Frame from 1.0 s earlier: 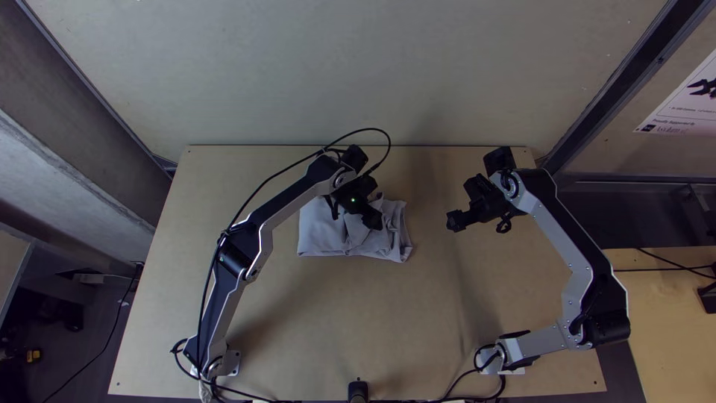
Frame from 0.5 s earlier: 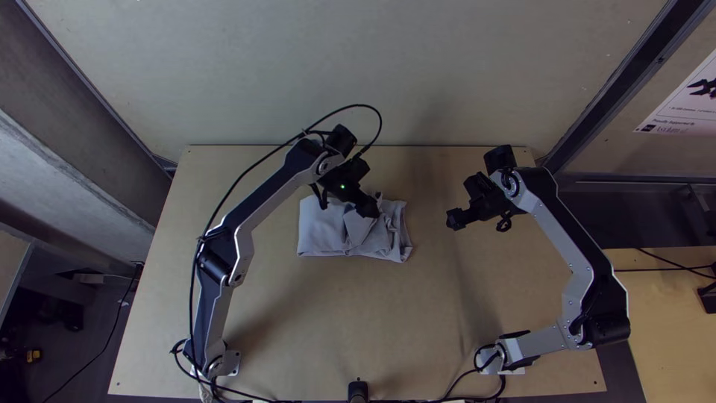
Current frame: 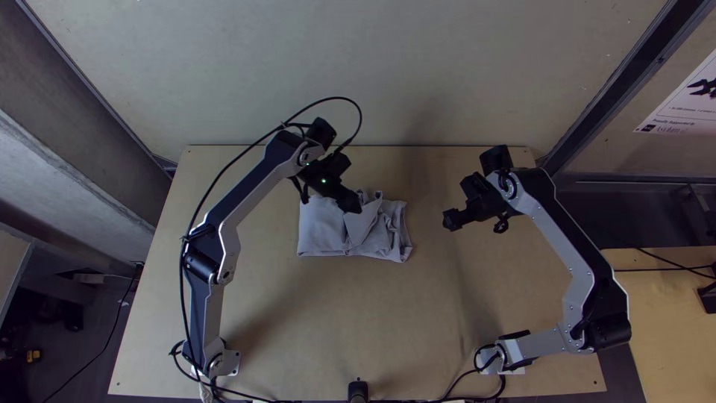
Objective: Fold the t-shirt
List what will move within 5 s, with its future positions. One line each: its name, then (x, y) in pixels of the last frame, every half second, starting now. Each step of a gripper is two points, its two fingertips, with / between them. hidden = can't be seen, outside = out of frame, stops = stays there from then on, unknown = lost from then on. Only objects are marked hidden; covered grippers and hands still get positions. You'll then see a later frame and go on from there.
robot's left gripper: (342, 200)/(361, 213) (322, 199)/(341, 213) (312, 205)/(332, 223) (315, 203)/(335, 222) (343, 212)/(361, 233) (374, 202)/(391, 226) (391, 209)/(408, 236) (341, 194)/(362, 222) (260, 184)/(289, 207) (199, 194)/(235, 209) (183, 209)/(221, 220)
robot's right gripper: (441, 225)/(467, 216) (437, 227)/(463, 217) (434, 228)/(460, 217) (434, 228)/(460, 217) (437, 228)/(464, 217) (444, 227)/(471, 217) (447, 225)/(474, 216) (457, 218)/(488, 206) (488, 211)/(526, 205) (523, 214)/(568, 217) (538, 230)/(586, 236)

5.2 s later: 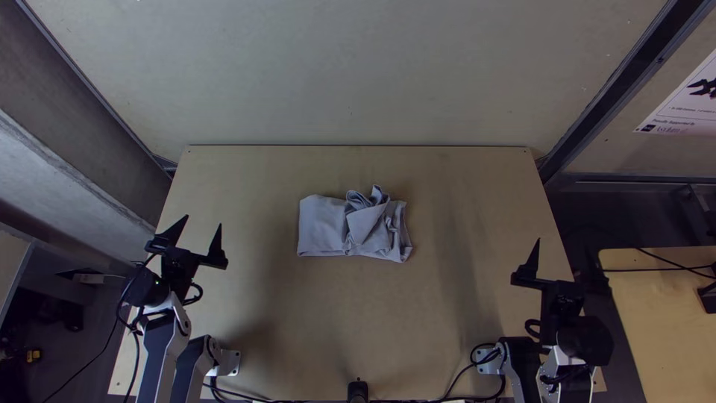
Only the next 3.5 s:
robot's left gripper: (186, 213)/(223, 224) (194, 222)/(231, 233) (199, 234)/(235, 245) stops
robot's right gripper: (535, 237)/(583, 243) (519, 233)/(564, 237) (510, 235)/(552, 239) (505, 242)/(544, 244) stops

